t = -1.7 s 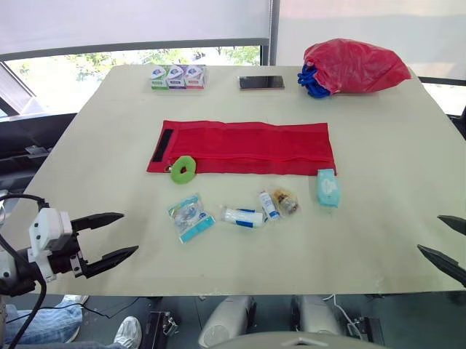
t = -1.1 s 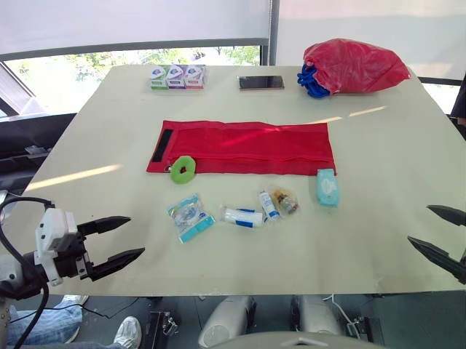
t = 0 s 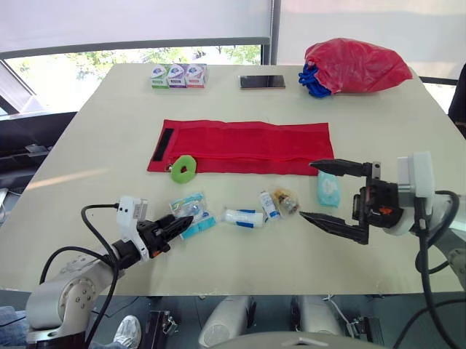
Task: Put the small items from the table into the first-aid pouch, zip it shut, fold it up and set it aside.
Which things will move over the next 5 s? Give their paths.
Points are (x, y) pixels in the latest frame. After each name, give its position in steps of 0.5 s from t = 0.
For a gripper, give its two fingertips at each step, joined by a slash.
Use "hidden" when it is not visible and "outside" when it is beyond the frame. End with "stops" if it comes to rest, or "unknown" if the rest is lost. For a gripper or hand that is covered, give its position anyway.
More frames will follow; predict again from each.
red first-aid pouch: (243, 148) (242, 148) (242, 148) (241, 148) (242, 148) (240, 148) (235, 147) (236, 147) (233, 147) stops
clear packet with blue edges: (192, 216) (222, 196) (253, 176) (270, 165) (271, 166) (274, 163) (274, 161) (275, 159) stops
left gripper: (186, 217)/(194, 217) (217, 197)/(222, 197) (247, 177)/(250, 178) (264, 166)/(266, 168) (224, 153)/(234, 159) (163, 135)/(183, 149) (156, 142)/(170, 159) (151, 137)/(165, 153) (153, 140)/(170, 153) (154, 142)/(173, 150) (154, 134)/(168, 137)
right gripper: (309, 164)/(299, 212) (300, 164)/(285, 197) (291, 164)/(272, 183) (280, 166)/(266, 173) (275, 167)/(273, 169) (277, 164)/(276, 166) (278, 162)/(275, 164) stops

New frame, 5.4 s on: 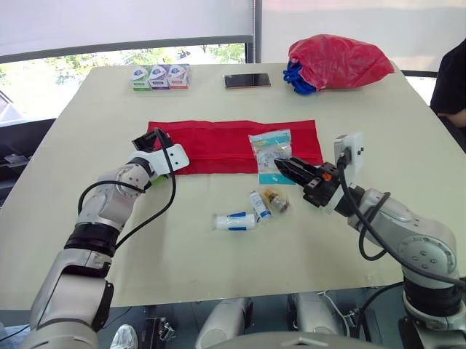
red first-aid pouch: (230, 148) (230, 146) (235, 147) (267, 154) (287, 159) (292, 159) (296, 159) (289, 159) (292, 160) (293, 158) (293, 156)
clear packet with blue edges: (272, 157) (272, 156) (272, 156) (272, 158) (268, 166) (262, 178) (255, 190) (248, 191) (250, 185) (248, 175) (246, 166)
small white bandage roll: (261, 206) (261, 206) (261, 206) (262, 207) (264, 209) (266, 212) (268, 214) (263, 213) (263, 213) stops
light blue wipes pack: (319, 185) hidden hidden hidden hidden hidden (336, 189) (331, 188) stops
left gripper: (151, 136)/(162, 133) (149, 133)/(157, 129) (156, 134)/(160, 133) (189, 147)/(193, 146) (218, 157)/(222, 157) (234, 163)/(237, 165) (249, 169)/(251, 172) (242, 174)/(244, 176) (248, 176)/(250, 178) stops
right gripper: (276, 159)/(274, 161) (276, 159)/(274, 161) (276, 158)/(273, 160) (276, 159)/(273, 161) (272, 167)/(270, 169) (265, 178)/(263, 180) (258, 189)/(256, 191) (251, 185)/(249, 187) (254, 179)/(252, 181) (254, 172)/(252, 174) (256, 168)/(253, 171)

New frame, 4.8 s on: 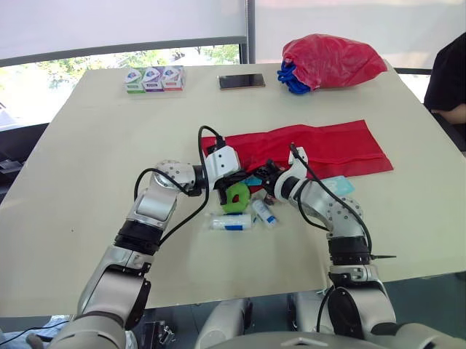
red first-aid pouch: (293, 156) (292, 154) (287, 151) (288, 151) (292, 153) (290, 152) (289, 149) (285, 151) (272, 152) (258, 153) (261, 153)
clear packet with blue edges: (246, 168) (244, 164) (238, 162) (240, 164) (243, 166) (239, 161) (239, 157) (231, 158) (212, 152) (196, 151) hidden
small white bandage roll: (264, 213) (268, 217) (267, 217) (268, 217) (269, 217) (269, 217) (269, 218) (268, 219) (270, 219) (272, 218) (274, 218)
left gripper: (248, 172)/(250, 174) (250, 173)/(252, 175) (243, 167)/(245, 170) (246, 166)/(248, 169) (251, 169)/(254, 172) (250, 168)/(252, 171) (252, 168)/(255, 170) (245, 167)/(247, 170) (222, 160)/(224, 163) (206, 159)/(209, 163) (225, 158)/(231, 165)
right gripper: (253, 169)/(251, 172) (255, 165)/(252, 169) (247, 160)/(243, 164) (258, 170)/(255, 173) (256, 175)/(254, 178) (253, 165)/(251, 168) (256, 159)/(254, 162) (262, 163)/(260, 166) (306, 155)/(300, 164) (368, 163)/(345, 193) (369, 158)/(346, 188)

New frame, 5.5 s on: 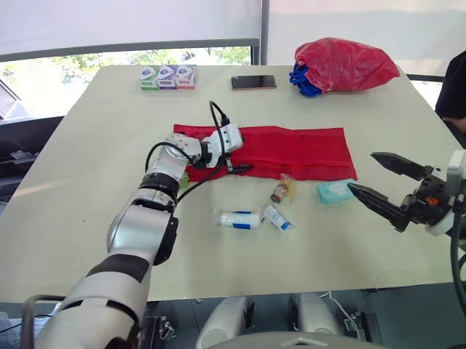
red first-aid pouch: (263, 153) (253, 153) (242, 153) (238, 156) (237, 159) (240, 161) (244, 162) (249, 162) (254, 162) (258, 163) (260, 162)
large white bandage roll: (239, 220) (239, 220) (239, 220) (239, 220) (240, 220) (240, 220) (240, 216) (248, 198) (255, 181) (260, 165) (259, 158)
left gripper: (244, 157)/(253, 167) (237, 157)/(243, 163) (231, 156)/(233, 159) (227, 161)/(230, 164) (230, 165)/(232, 167) (233, 166)/(236, 168) (238, 166)/(240, 168) (243, 165)/(245, 167) (248, 164)/(251, 166) (253, 163)/(255, 166) (255, 162)/(257, 165)
right gripper: (370, 154)/(347, 184) (367, 160)/(348, 195) (365, 165)/(350, 206) (383, 161)/(377, 206) (304, 173)/(295, 214) (268, 193)/(261, 225) (253, 206)/(249, 229) (259, 192)/(254, 210) (264, 179)/(259, 190) (268, 167)/(263, 173) (265, 164)/(261, 168)

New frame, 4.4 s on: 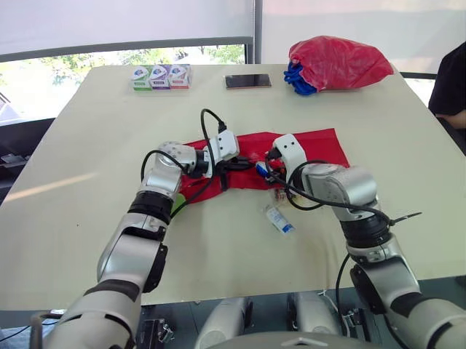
large white bandage roll: (261, 167) (260, 160) (258, 153) hidden hidden hidden hidden hidden hidden hidden hidden
light blue wipes pack: hidden hidden (331, 191) (335, 191) (337, 190) (336, 190) (336, 190) (335, 191) (339, 192) (342, 193) (344, 193)
right gripper: (269, 168)/(264, 174) (265, 164)/(261, 169) (262, 161)/(259, 164) (265, 161)/(262, 165) (268, 161)/(264, 165) (269, 160)/(265, 164) (269, 160)/(266, 163) (272, 158)/(269, 161) (319, 165)/(314, 185) (369, 175)/(361, 212) (347, 195)/(334, 232)

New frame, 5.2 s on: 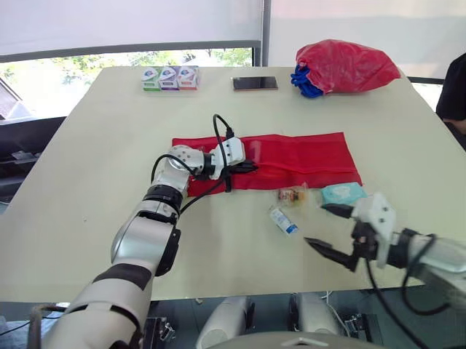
red first-aid pouch: (264, 164) (266, 164) (267, 164) (271, 164) stops
small white bandage roll: (283, 221) (282, 220) (280, 183) (282, 178) (279, 167) (275, 157) hidden hidden hidden hidden hidden
left gripper: (256, 166)/(258, 169) (258, 165)/(261, 168) (261, 165)/(262, 168) (265, 166)/(267, 169) (268, 167)/(270, 170) (270, 168)/(272, 171) (268, 167)/(271, 170) stops
right gripper: (320, 207)/(304, 238) (293, 221)/(283, 236) (291, 189)/(287, 195) (291, 180)/(286, 186) (283, 171)/(279, 176) (281, 165)/(277, 171) (313, 166)/(301, 182) (344, 168)/(326, 193) (389, 167)/(378, 205) (369, 173)/(362, 211) (318, 180)/(311, 212)

